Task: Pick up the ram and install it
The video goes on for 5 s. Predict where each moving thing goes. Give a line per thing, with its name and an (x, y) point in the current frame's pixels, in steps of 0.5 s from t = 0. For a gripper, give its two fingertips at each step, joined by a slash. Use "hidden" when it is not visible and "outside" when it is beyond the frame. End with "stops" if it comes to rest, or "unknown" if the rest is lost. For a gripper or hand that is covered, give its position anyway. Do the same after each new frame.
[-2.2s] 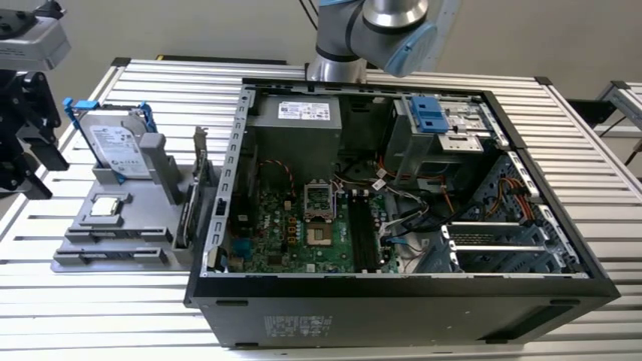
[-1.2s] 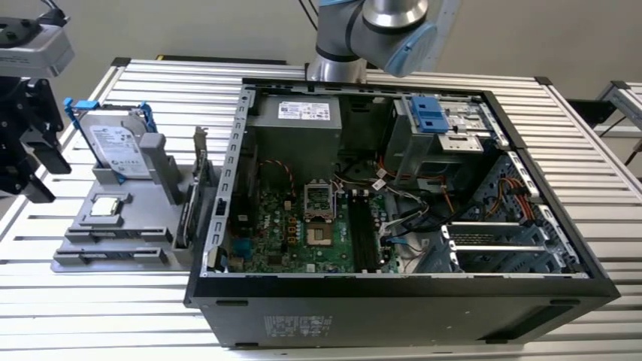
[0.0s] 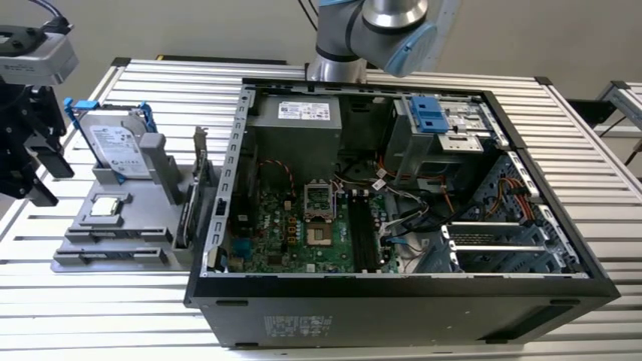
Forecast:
gripper: (30, 216)/(66, 156) (33, 218)/(68, 159) (35, 220)/(69, 161) (35, 220)/(70, 161) (36, 221)/(70, 162) (39, 223)/(72, 165) (42, 226)/(74, 167) (44, 228)/(76, 169) (46, 230)/(78, 172) (48, 232)/(79, 174) (50, 234)/(81, 176)

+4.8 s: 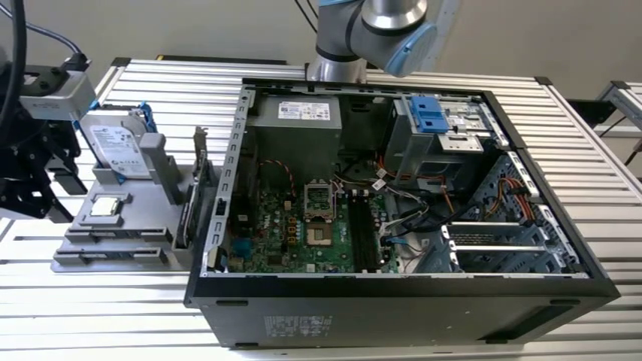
gripper: (49, 233)/(80, 175) (51, 235)/(82, 177) (53, 237)/(83, 179) (54, 238)/(84, 181) (56, 240)/(85, 182) (57, 241)/(86, 184) (58, 243)/(86, 186) (59, 244)/(87, 187) (60, 246)/(88, 189) (62, 247)/(89, 190) (66, 249)/(93, 193)

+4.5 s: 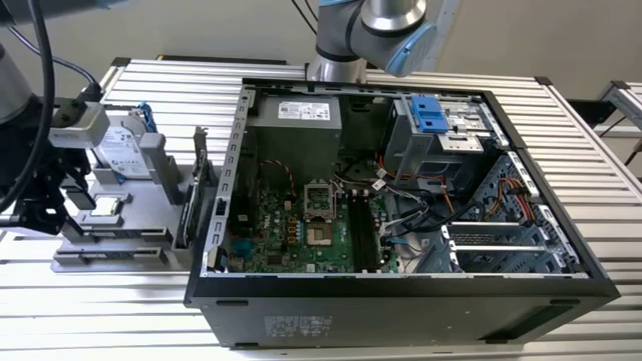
gripper: (62, 247)/(89, 190) (66, 249)/(93, 193) (71, 251)/(97, 195) (74, 253)/(99, 197) (77, 254)/(101, 199) (79, 256)/(103, 200) (81, 258)/(105, 203) (82, 260)/(106, 204) (84, 261)/(107, 206) stops

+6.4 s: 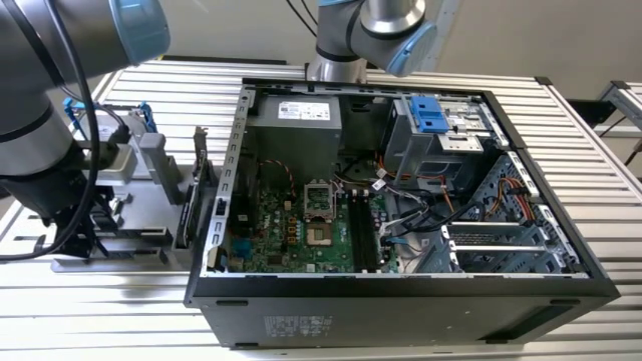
gripper: (90, 268)/(112, 214) (92, 269)/(113, 215) (93, 270)/(114, 217) (94, 272)/(115, 218) (95, 274)/(116, 220) (95, 276)/(115, 222) (95, 278)/(116, 224) (95, 278)/(116, 224) (110, 254)/(110, 254) stops

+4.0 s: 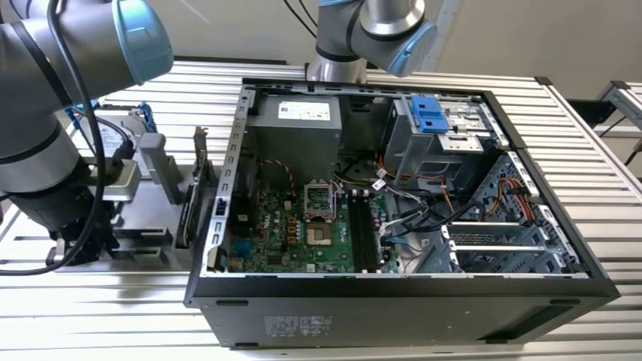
RAM stick: (109, 255) (108, 253) (107, 250) (106, 248) (103, 244) (100, 240) (98, 236) (95, 233) (93, 230) (90, 226) (87, 222)
gripper: (110, 254)/(110, 254) (110, 254)/(110, 254) (110, 253)/(110, 253) (107, 250)/(107, 250) (103, 246)/(103, 246) (99, 241)/(99, 241) (95, 237)/(95, 237) (93, 234)/(93, 234) (90, 231)/(90, 231) (87, 228)/(87, 228) (83, 224)/(83, 224)

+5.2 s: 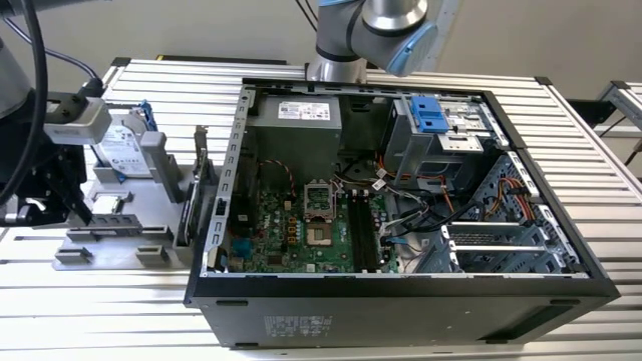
RAM stick: (85, 221) (83, 218) (80, 215) (77, 212) (75, 209) (72, 206) (69, 204) (67, 201) (64, 199) (62, 197) (60, 194)
gripper: (82, 222)/(82, 222) (78, 218)/(78, 218) (75, 215)/(75, 215) (73, 212)/(73, 212) (71, 210)/(71, 210) (69, 207)/(69, 207) (67, 205)/(67, 205) (65, 203)/(65, 203) (62, 200)/(62, 200) (60, 198)/(60, 198) (58, 196)/(58, 196)

